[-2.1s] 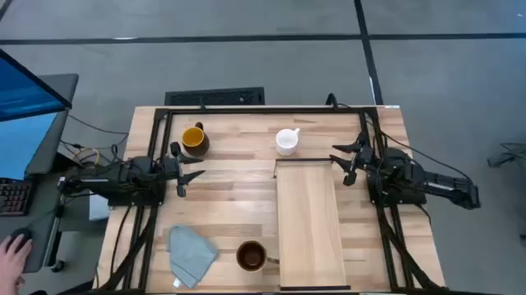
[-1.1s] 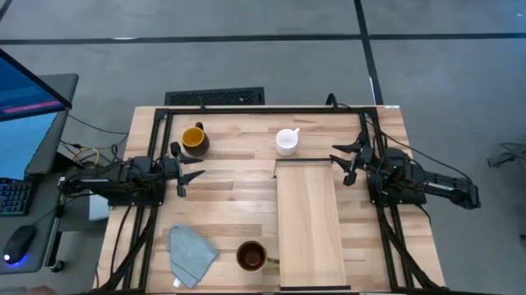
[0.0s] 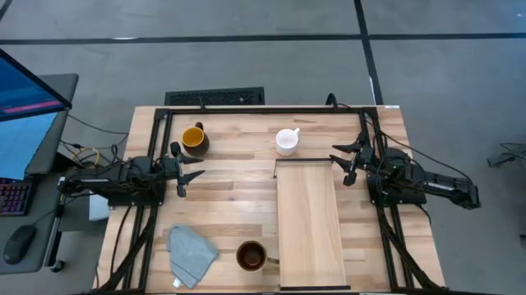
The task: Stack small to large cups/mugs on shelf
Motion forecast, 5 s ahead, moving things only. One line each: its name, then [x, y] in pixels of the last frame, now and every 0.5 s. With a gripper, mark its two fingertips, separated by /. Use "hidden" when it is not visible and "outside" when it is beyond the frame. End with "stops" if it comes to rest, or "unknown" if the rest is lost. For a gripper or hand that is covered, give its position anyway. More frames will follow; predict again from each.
robot's left gripper: [204, 161]/[206, 171] [204, 161]/[206, 171] [204, 161]/[206, 171] [204, 161]/[206, 171] [204, 161]/[206, 171] [204, 161]/[206, 171] [205, 170]/[204, 179] [205, 169]/[204, 178] [203, 170]/[201, 180] [218, 182]/[215, 192] [235, 197]/[231, 207]

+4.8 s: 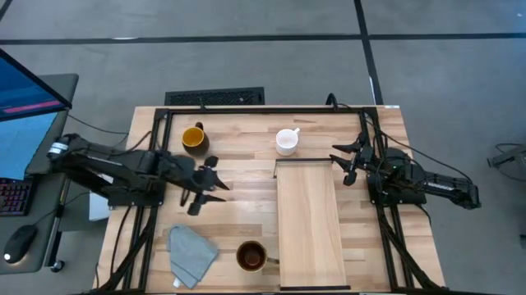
robot's left gripper: [230, 190]/[227, 200] [241, 211]/[237, 222] [249, 224]/[247, 234] [251, 233]/[250, 243] [252, 230]/[251, 241] [250, 233]/[250, 243] [250, 235]/[250, 245] [250, 236]/[251, 246] [251, 235]/[251, 245] [252, 238]/[252, 240] [254, 235]/[254, 236]

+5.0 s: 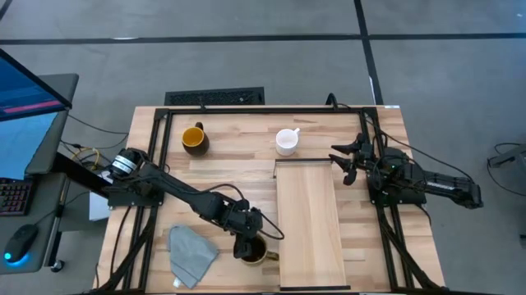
olive green mug: [254, 250] [254, 250] [249, 245] [248, 227] [257, 206] [273, 189] [286, 177] [288, 177] [290, 176] stops
robot's left gripper: [254, 235]/[254, 236] [254, 235]/[254, 236] [252, 233]/[252, 234] [249, 211]/[249, 212] [254, 191]/[255, 192] [269, 173]/[270, 175] [284, 161]/[284, 162] [282, 162]/[282, 163] [286, 162]/[286, 163] stops

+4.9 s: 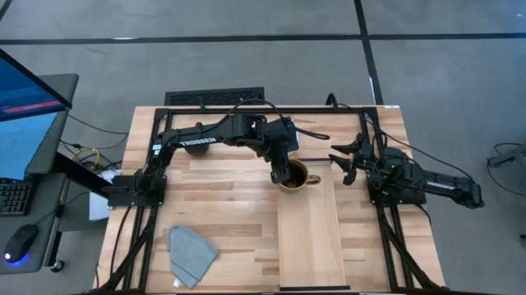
robot's left gripper: [289, 161]/[290, 165] [290, 162]/[291, 165] [289, 163]/[289, 166] [290, 164]/[291, 168] [289, 158]/[292, 167] [289, 158]/[291, 166] [289, 152]/[291, 161] [279, 132]/[280, 144] [262, 131]/[264, 144] [240, 142]/[241, 154] [235, 156]/[236, 167]

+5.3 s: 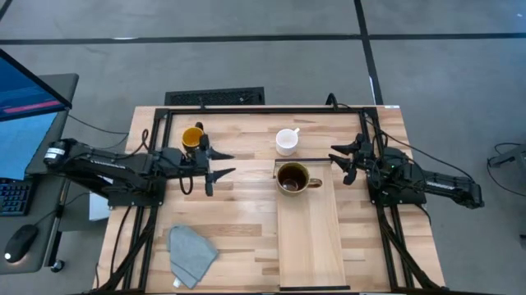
robot's left gripper: [235, 157]/[236, 167] [216, 133]/[223, 140] [192, 127]/[200, 130] [183, 133]/[191, 134] [184, 141]/[192, 141] [180, 143]/[188, 142] [181, 142]/[189, 142] [182, 141]/[190, 141] [183, 140]/[191, 140] [181, 138]/[189, 137] [180, 144]/[188, 143]

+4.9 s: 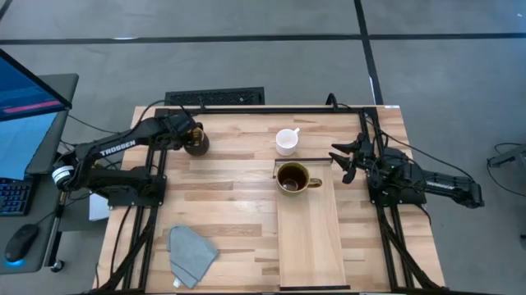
dark mug with yellow interior: [196, 141] [196, 142] [198, 143] [202, 147] [206, 155] [213, 169] [220, 189] [231, 200] [245, 208] [264, 218] [276, 226]
robot's left gripper: [181, 143]/[189, 142] [182, 142]/[190, 142] [185, 140]/[186, 140] [188, 144]/[189, 144] [194, 150]/[194, 150] [203, 157]/[203, 158] [208, 179]/[208, 179] [220, 188]/[220, 188] [233, 192]/[233, 192] [253, 200]/[253, 200] [272, 210]/[272, 210]

